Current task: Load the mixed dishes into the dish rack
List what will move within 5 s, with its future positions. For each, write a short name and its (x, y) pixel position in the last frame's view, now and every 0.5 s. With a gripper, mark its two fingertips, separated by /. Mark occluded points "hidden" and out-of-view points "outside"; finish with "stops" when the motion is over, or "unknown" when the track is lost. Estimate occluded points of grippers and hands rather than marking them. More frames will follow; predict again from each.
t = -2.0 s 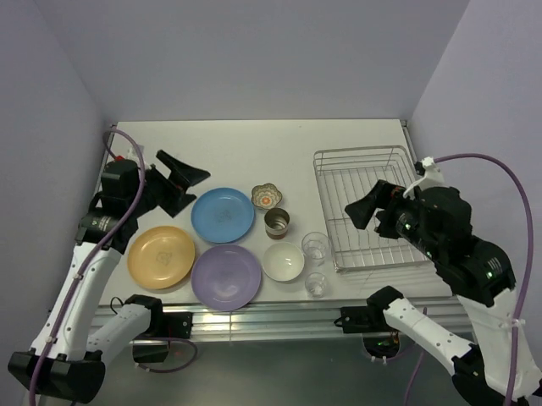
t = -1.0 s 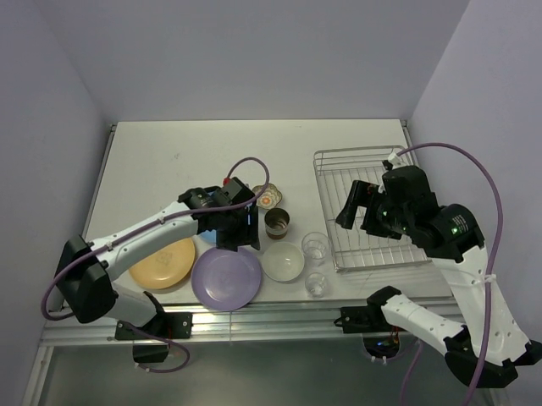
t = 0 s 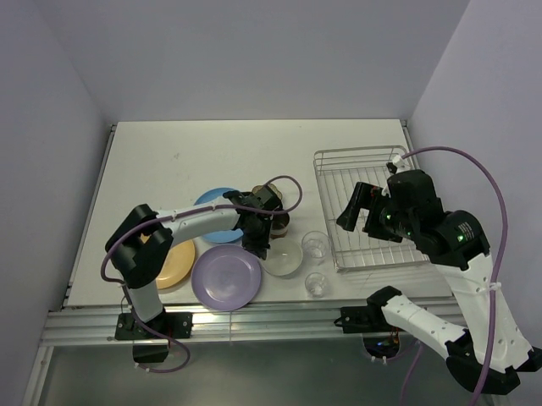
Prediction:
white bowl: (281, 257) (279, 250) (292, 218) (299, 207) (301, 203) (310, 182) (348, 166) hidden hidden hidden hidden
robot's left gripper: (264, 257)/(264, 257) (261, 251)/(261, 251) (279, 219)/(279, 219) (286, 213)/(286, 213) (285, 209)/(289, 208) (268, 199)/(287, 192) (246, 198)/(266, 192) (236, 198)/(257, 194) (233, 201)/(254, 198) (232, 206)/(253, 204) (238, 216)/(259, 215)
robot's right gripper: (339, 219)/(369, 227) (325, 224)/(355, 228) (305, 209)/(326, 217) (301, 208)/(315, 217) (302, 203)/(315, 212) (305, 189)/(321, 199) (341, 151)/(365, 158) (371, 168)/(391, 166) (370, 186)/(387, 180) (360, 186)/(380, 179) (345, 183)/(370, 178)

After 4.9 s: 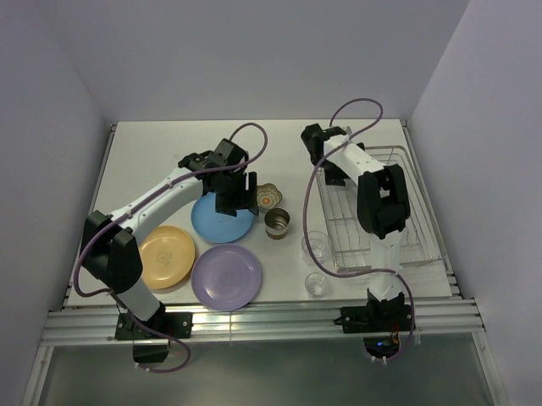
cream and brown metal cup: (277, 223) (276, 224) (274, 225) (279, 193) (287, 171) (287, 165) (292, 155) (317, 143) (336, 158) (333, 171) (338, 179)
robot's left gripper: (236, 214)/(257, 213) (249, 221)/(269, 220) (262, 224)/(263, 224) (265, 201)/(265, 201) (280, 180)/(280, 180) (280, 176)/(280, 176) (281, 189)/(280, 172) (249, 187)/(265, 166) (238, 194)/(260, 180) (238, 182)/(261, 172) (244, 186)/(266, 180)
robot's right gripper: (346, 184)/(370, 178) (341, 170)/(372, 172) (338, 182)/(371, 185) (306, 194)/(329, 204) (293, 174)/(297, 189) (297, 165)/(297, 178) (295, 158)/(296, 172) (320, 129)/(333, 142) (339, 153)/(358, 161) (327, 167)/(347, 169) (331, 175)/(351, 177)

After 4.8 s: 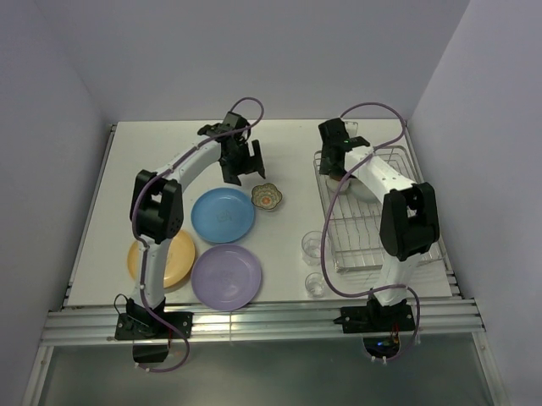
small patterned flower-shaped bowl: (267, 196) (267, 196) (271, 197) (278, 190) (290, 172) (296, 161) (307, 156) (311, 163) (312, 166) stops
robot's left gripper: (241, 184)/(264, 177) (242, 187)/(263, 184) (252, 193)/(259, 193) (261, 195)/(261, 195) (287, 174)/(287, 174) (292, 167)/(292, 167) (306, 160)/(306, 160) (304, 173)/(304, 173) stops
robot's right gripper: (331, 173)/(351, 175) (330, 177)/(351, 179) (332, 167)/(355, 171) (328, 166)/(351, 173) (311, 180)/(325, 191) (308, 166)/(315, 179) (311, 156)/(319, 166) (313, 159)/(325, 168) (319, 163)/(334, 170) (315, 164)/(329, 170) (314, 166)/(325, 172)

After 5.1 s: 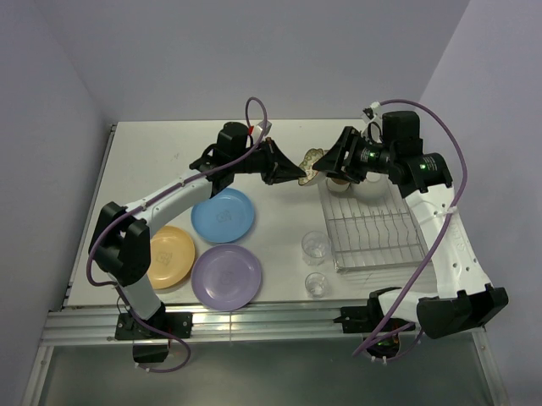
small patterned flower-shaped bowl: (313, 167) (313, 167) (322, 173) (341, 184) (350, 193) (347, 199) (346, 203) (345, 202) (341, 199) (329, 194) (333, 191)
robot's left gripper: (305, 175)/(305, 175) (304, 175)/(305, 174) (300, 186)/(312, 167) (265, 197)/(288, 181) (262, 209)/(289, 202) (264, 212)/(290, 206) stops
robot's right gripper: (314, 166)/(325, 173) (314, 166)/(324, 173) (319, 171)/(331, 178) (342, 181)/(358, 185) (344, 190)/(361, 190) (344, 194)/(359, 191) (340, 198)/(353, 193) (339, 196)/(352, 191) (334, 185)/(347, 181) (339, 187)/(339, 187) (342, 186)/(342, 186)

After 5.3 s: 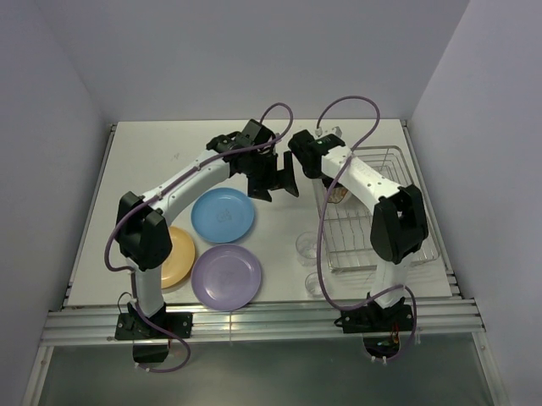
small patterned flower-shaped bowl: (337, 190) (331, 194) (326, 198) (322, 201) hidden hidden hidden (303, 177) (311, 174) (314, 162) (316, 158)
robot's left gripper: (272, 200)/(297, 194) (289, 185)/(311, 195) (293, 191)/(311, 217) (305, 197)/(317, 229) (309, 206)/(318, 238) (317, 218)/(318, 223) (297, 190)/(300, 193) (315, 163)/(315, 162) (316, 158)/(314, 155) (316, 147)/(314, 144) (317, 143)/(315, 140)
robot's right gripper: (352, 183)/(352, 183) (347, 189)/(347, 189) (346, 196)/(346, 196) (334, 204)/(334, 204) (326, 206)/(326, 206) (324, 202)/(324, 202) (320, 185)/(342, 193) (317, 178)/(334, 190) (323, 183)/(338, 196) (326, 175)/(329, 193) (331, 155)/(327, 174)

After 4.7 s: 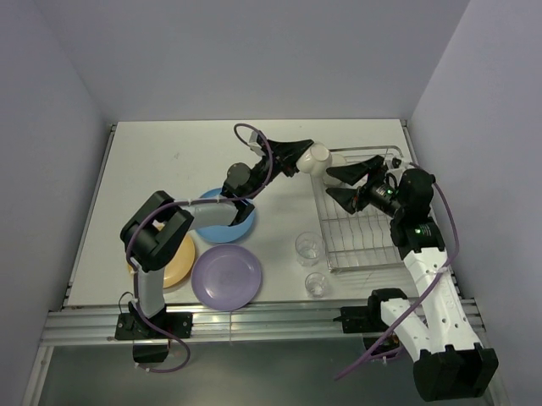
small patterned flower-shaped bowl: (314, 159) (318, 157) (318, 157) (318, 158) (322, 162) (322, 162) (322, 162) (329, 170) (342, 182) (340, 192) (336, 196)
robot's left gripper: (314, 145)/(312, 141) (317, 142)/(315, 139) (316, 141)/(314, 138) (318, 143)/(316, 140) (323, 148)/(321, 145) (323, 147)/(320, 143) (329, 160)/(315, 139) (287, 180)/(274, 158) (275, 168)/(275, 150) (262, 199)/(274, 186) (264, 210)/(280, 199)
robot's right gripper: (329, 169)/(328, 188) (334, 153)/(330, 172) (334, 157)/(331, 175) (334, 154)/(331, 172) (334, 153)/(331, 168) (333, 154)/(332, 166) (334, 151)/(332, 162) (339, 162)/(340, 173) (348, 174)/(353, 185) (344, 184)/(351, 194) (337, 188)/(343, 197)

